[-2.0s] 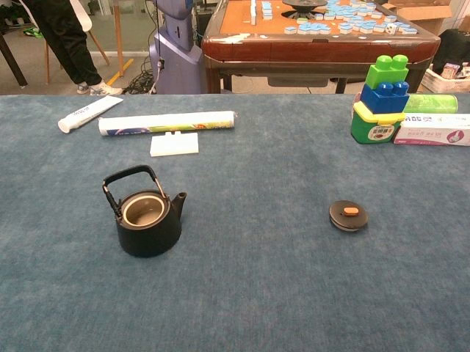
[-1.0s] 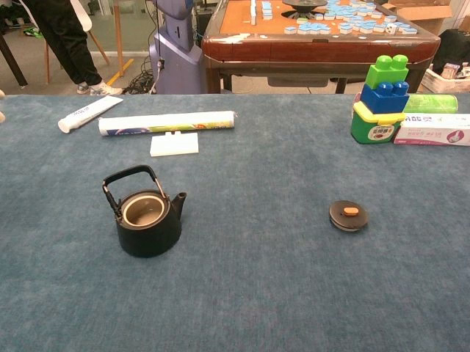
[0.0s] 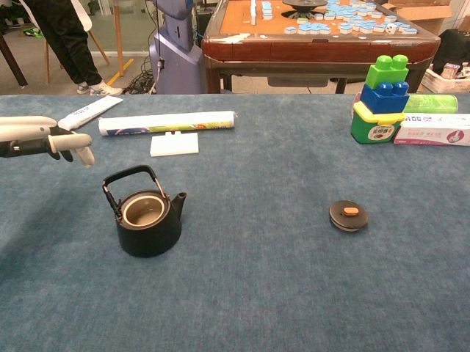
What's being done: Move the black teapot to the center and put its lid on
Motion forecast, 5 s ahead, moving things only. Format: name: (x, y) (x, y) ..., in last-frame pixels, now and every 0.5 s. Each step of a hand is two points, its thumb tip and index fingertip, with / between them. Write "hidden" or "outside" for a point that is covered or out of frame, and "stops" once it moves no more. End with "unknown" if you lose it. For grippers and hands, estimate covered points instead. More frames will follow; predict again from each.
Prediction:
black teapot: (146, 216) (146, 216) (151, 220) (156, 220) (156, 221) (156, 220) (153, 208) (176, 169) (225, 169) (246, 189) (240, 198)
left robot hand: (90, 140)/(89, 165) (115, 149)/(111, 177) (134, 153)/(123, 183) (133, 179)/(135, 173) (135, 188)/(138, 183) (138, 183)/(140, 179) (142, 166)/(144, 162) (177, 125)/(178, 122) (227, 127)/(229, 124) (248, 150)/(248, 145) (245, 161)/(247, 154)

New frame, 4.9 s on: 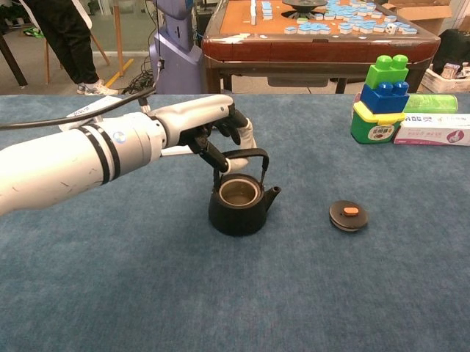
round black lid with orange knob: (348, 216) (348, 216) (348, 216) (348, 216) (348, 216) (348, 216) (348, 216) (348, 216) (348, 216) (349, 216) (342, 206)
left robot hand: (246, 162)/(247, 156) (239, 158)/(250, 144) (208, 137)/(224, 109) (109, 122)/(130, 85) outside outside outside outside outside outside outside
right robot hand: outside outside outside outside outside outside (377, 219)/(341, 184) (365, 228)/(331, 196) (361, 229)/(328, 200) (360, 231)/(332, 203) (351, 221)/(325, 193)

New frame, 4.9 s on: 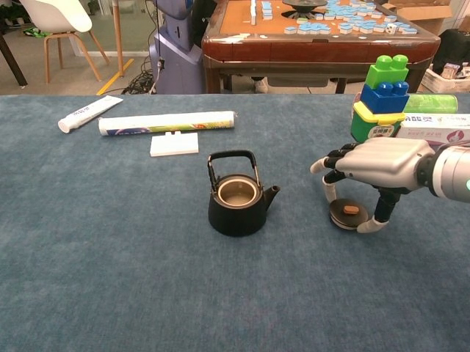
round black lid with orange knob: (349, 214) (313, 173) (275, 156) (247, 172) (236, 180) (234, 183) (236, 188) stops
right robot hand: (358, 229)/(332, 201) (323, 188)/(295, 159) (286, 171)/(258, 142) (257, 187)/(231, 159) (247, 194)/(221, 168) (245, 197)/(220, 172) (243, 189)/(214, 164) (265, 178)/(232, 150) (273, 197)/(235, 169) (272, 218)/(231, 192) (274, 214)/(234, 186)

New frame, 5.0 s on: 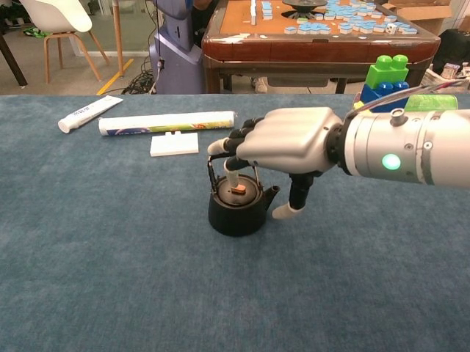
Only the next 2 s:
right robot hand: (274, 214)/(234, 186) (384, 168)/(332, 117) (449, 141)/(391, 76) outside outside

